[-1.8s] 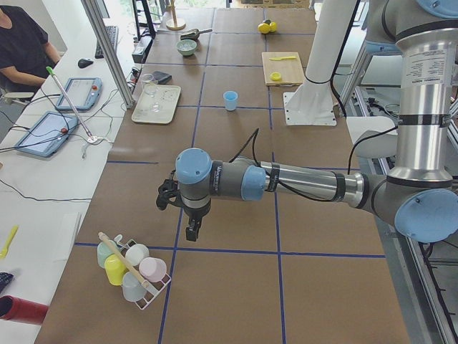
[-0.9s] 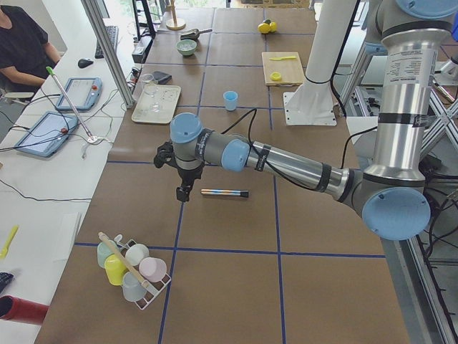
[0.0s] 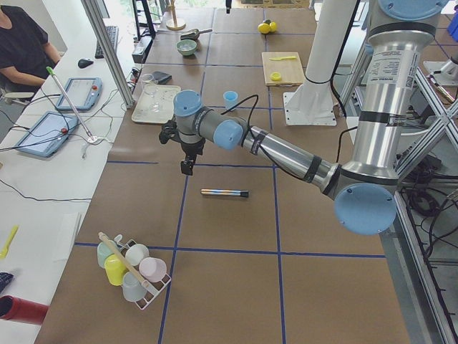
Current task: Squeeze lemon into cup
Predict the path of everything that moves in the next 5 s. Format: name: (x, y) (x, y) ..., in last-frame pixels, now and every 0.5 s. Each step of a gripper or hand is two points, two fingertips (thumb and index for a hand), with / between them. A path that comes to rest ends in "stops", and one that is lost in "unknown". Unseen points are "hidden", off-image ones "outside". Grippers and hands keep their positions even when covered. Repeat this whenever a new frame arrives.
robot's right gripper: (228, 12)/(229, 7) (238, 37)/(240, 32) (258, 62)/(259, 55) (268, 71)/(268, 63) (273, 77)/(273, 69) (275, 80)/(274, 71) (275, 80)/(274, 72) (273, 79)/(273, 74) (270, 77)/(270, 72) (269, 74)/(269, 72) (270, 73)/(270, 69)

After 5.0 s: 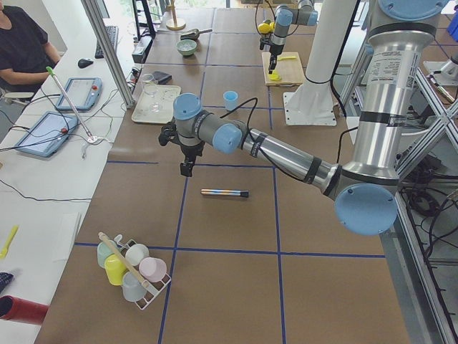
yellow lemon slice: (274, 73) (269, 68) (264, 64) (254, 69) (243, 79) (237, 84) (232, 89) hidden hidden hidden hidden
yellow lemon slice: (273, 75) (268, 75) (263, 75) stops
hand on the right: outside outside outside outside outside outside outside outside (56, 60)/(60, 59) (67, 55)/(72, 53) (81, 47)/(88, 45)
robot's left gripper: (189, 175)/(199, 157) (189, 175)/(199, 156) (189, 174)/(199, 156) (189, 174)/(199, 156) (189, 174)/(199, 156) (189, 174)/(199, 156) (189, 174)/(199, 156) (189, 174)/(199, 156) (190, 178)/(199, 160) (208, 186)/(213, 168) (215, 196)/(218, 179)
robot's right gripper: (270, 73)/(270, 70) (268, 68)/(268, 65) (261, 63)/(262, 60) (250, 68)/(251, 66) (235, 84)/(236, 81) (227, 91)/(228, 88) (226, 93)/(227, 89) (225, 93)/(228, 85) (223, 89)/(226, 80) (220, 69)/(221, 59) (214, 47)/(214, 38)

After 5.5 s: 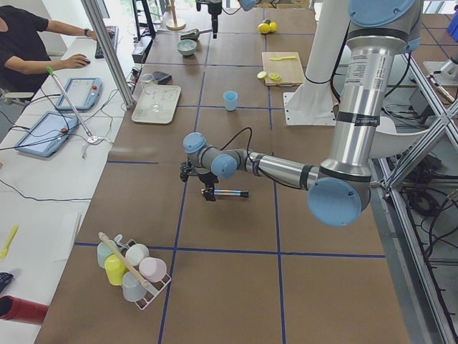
metal muddler with black tip: (225, 193) (225, 192) (225, 192) (216, 179) (197, 151) (183, 114) (183, 84) (187, 62) (202, 61) (217, 60) (224, 69)
hand on the right: (97, 39)/(104, 37) (96, 39)/(104, 37) (96, 39)/(104, 37) (95, 41)/(102, 39) (92, 46)/(99, 43) stops
robot's left gripper: (213, 200)/(216, 184) (214, 199)/(217, 184) (215, 195)/(216, 190) (215, 187)/(216, 183) (190, 156)/(192, 152) (173, 111)/(176, 108) (174, 74)/(177, 71) (180, 53)/(183, 49) (194, 49)/(197, 46) (213, 55)/(215, 51) (223, 67)/(226, 64)
robot's right gripper: (214, 38)/(214, 31) (214, 37)/(213, 30) (214, 36)/(213, 28) (213, 35)/(213, 27) (213, 30)/(213, 23) (216, 21)/(216, 14) (219, 7)/(219, 1) (221, 1)/outside stops

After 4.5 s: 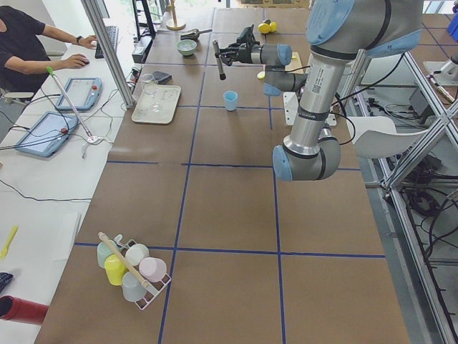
metal muddler with black tip: (219, 60) (224, 70) (229, 80) (229, 81) (228, 85) (228, 87) (228, 88) (229, 80) (229, 72) (217, 70) (212, 75)
robot's left gripper: (214, 55)/(217, 52) (224, 68)/(226, 65) (225, 74)/(228, 71) (225, 75)/(227, 72) (225, 79)/(227, 76) (225, 80)/(227, 77) (225, 82)/(227, 79) (226, 80)/(228, 77) (226, 64)/(228, 61) (214, 58)/(218, 56) (205, 68)/(209, 66)

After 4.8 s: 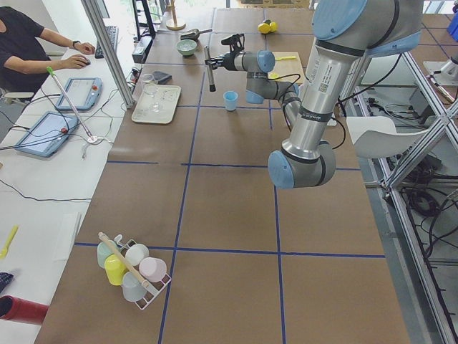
metal muddler with black tip: (210, 69) (215, 88) (221, 105) (227, 122) (231, 138) (226, 154) (221, 169) (218, 182) stops
hand on the left: (82, 57)/(89, 61) (82, 57)/(89, 61) (82, 57)/(89, 61) (82, 57)/(89, 61) (82, 57)/(89, 61) (82, 57)/(89, 61) (82, 57)/(89, 61) (81, 57)/(87, 60) (73, 52)/(79, 56) (65, 47)/(70, 52) (58, 43)/(62, 49)
hand on the right: (87, 53)/(94, 52) (87, 53)/(94, 52) (87, 53)/(94, 52) (87, 53)/(94, 52) (87, 53)/(94, 52) (87, 53)/(94, 52) (87, 53)/(94, 52) (86, 52)/(92, 52) (79, 48)/(85, 47) (72, 43)/(78, 43) (65, 39)/(72, 39)
robot's left gripper: (206, 63)/(209, 61) (207, 82)/(211, 80) (215, 103)/(218, 99) (217, 122)/(220, 118) (221, 138)/(223, 134) (219, 158)/(220, 154) (211, 180)/(211, 177) (208, 185)/(209, 181) (207, 187)/(209, 176) (193, 179)/(196, 165) (175, 194)/(184, 175)

